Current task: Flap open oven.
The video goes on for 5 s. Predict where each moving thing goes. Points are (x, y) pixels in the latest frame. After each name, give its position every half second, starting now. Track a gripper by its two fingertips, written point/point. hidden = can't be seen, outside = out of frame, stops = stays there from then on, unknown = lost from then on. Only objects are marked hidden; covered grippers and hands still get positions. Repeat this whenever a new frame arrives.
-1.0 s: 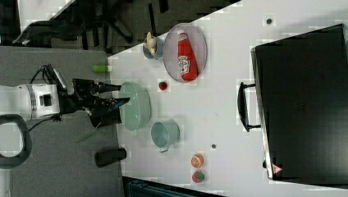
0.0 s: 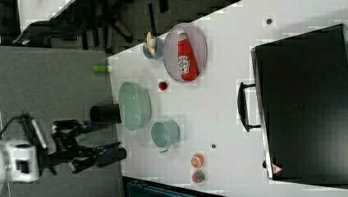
oven door with black handle: (257, 106) (257, 106) (257, 106) (257, 106) (257, 106) (256, 106) (255, 106) (253, 106) (251, 105) (249, 105) (246, 105)
robot gripper: (120, 144)/(109, 125) (143, 142)/(135, 129) (166, 139)/(161, 134) (195, 124)/(190, 119) (227, 119)/(221, 117) (253, 115)/(246, 115) (253, 113)/(246, 113) (252, 110)/(246, 111) (247, 111)/(242, 112) (242, 112)/(238, 112) (236, 113)/(233, 113)

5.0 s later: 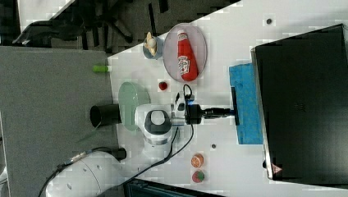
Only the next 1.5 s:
robot gripper: (236, 113)/(233, 113) (200, 108)/(196, 107) (163, 104)/(160, 101) (131, 100)/(128, 96)

